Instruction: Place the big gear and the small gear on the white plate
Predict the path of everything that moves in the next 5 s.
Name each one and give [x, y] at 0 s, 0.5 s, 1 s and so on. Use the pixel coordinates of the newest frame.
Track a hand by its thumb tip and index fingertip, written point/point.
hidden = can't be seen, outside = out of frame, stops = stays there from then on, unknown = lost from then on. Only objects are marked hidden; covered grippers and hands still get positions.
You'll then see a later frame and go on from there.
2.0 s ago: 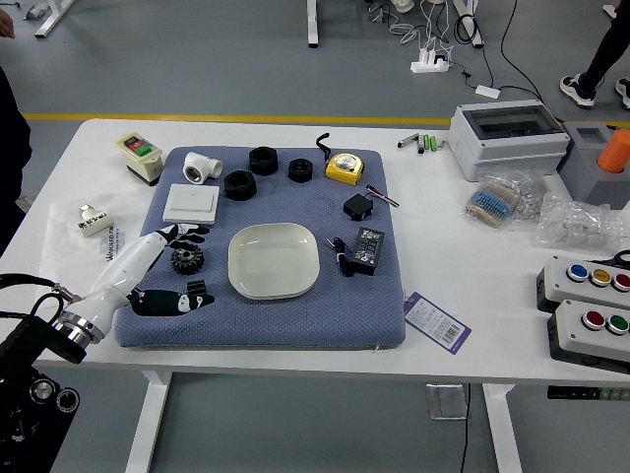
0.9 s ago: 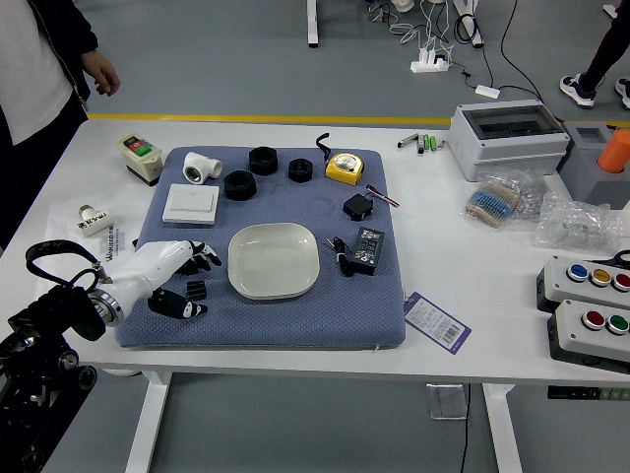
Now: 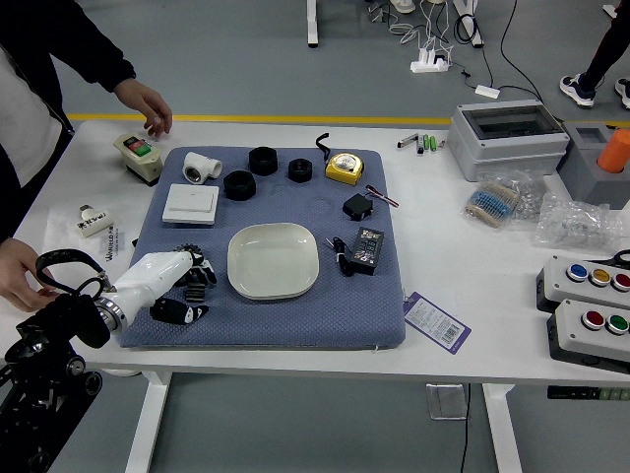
small black gear: [195, 292] [194, 290] [193, 289] [201, 278] [239, 261] [286, 272] [276, 260] stops
white and black robot hand: [209, 308]/[215, 283] [207, 305]/[212, 280] [204, 300]/[209, 282] [212, 289]/[217, 272] [247, 273]/[255, 255] [294, 285]/[303, 269] [283, 289]/[302, 236] [251, 264]/[266, 202] [214, 258]/[230, 202] [200, 269]/[218, 231] [191, 271]/[207, 237]
human hand on the right: [151, 122]/[165, 133] [164, 145]/[183, 146] [177, 148]/[193, 144] [178, 150]/[191, 145] [176, 152]/[189, 145] [175, 151]/[188, 145] [175, 150]/[188, 145] [171, 142]/[182, 138] [136, 111]/[140, 114] [59, 104]/[63, 108] [61, 114]/[65, 117]
human hand on the left: [55, 287]/[53, 304] [65, 296]/[55, 315] [101, 305]/[93, 327] [115, 320]/[110, 339] [117, 317]/[106, 337] [115, 315]/[102, 337] [114, 315]/[101, 337] [95, 314]/[84, 336] [27, 308]/[20, 330] outside outside

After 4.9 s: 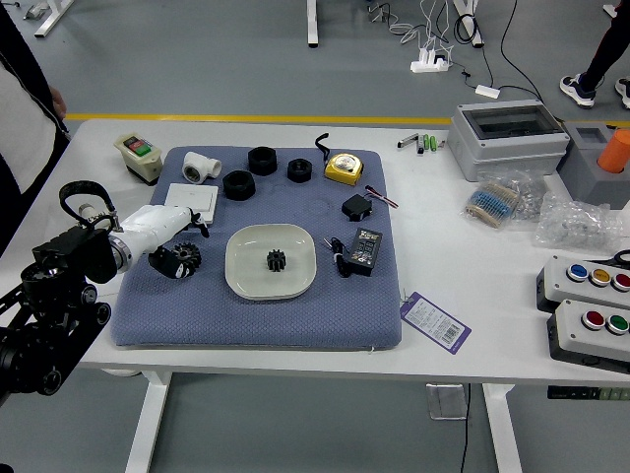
big dark metal gear: [185, 258] [185, 258] [185, 258] [185, 258] [189, 254] [210, 238] [237, 249] [250, 261] [273, 275] [270, 273] [269, 272]
white and black robot hand: [192, 271]/[208, 236] [189, 273]/[203, 242] [187, 276]/[199, 248] [188, 275]/[200, 249] [192, 270]/[203, 242] [213, 255]/[226, 227] [238, 265]/[255, 238] [248, 278]/[262, 248] [263, 287]/[270, 244] [270, 264]/[274, 216] [239, 198]/[232, 156]
human hand on the right: [61, 114]/[65, 117] [60, 114]/[64, 117] [60, 113]/[63, 116] [60, 112]/[63, 116] [58, 109]/[61, 113] [61, 108]/[68, 112] [61, 109]/[67, 113] [61, 109]/[67, 113] [62, 107]/[68, 112] [73, 101]/[80, 106] [91, 107]/[96, 102]

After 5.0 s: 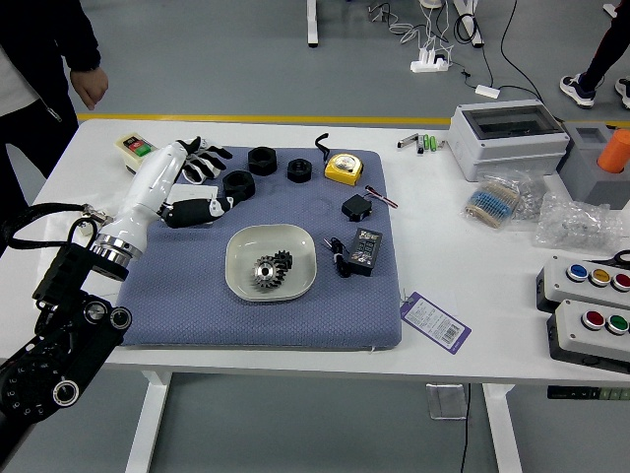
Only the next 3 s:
white and black robot hand: [239, 198]/[232, 156] [133, 227]/[122, 202] [107, 230]/[124, 206] [122, 223]/[150, 201] [126, 219]/[153, 199] [124, 222]/[151, 200] [123, 227]/[151, 204]

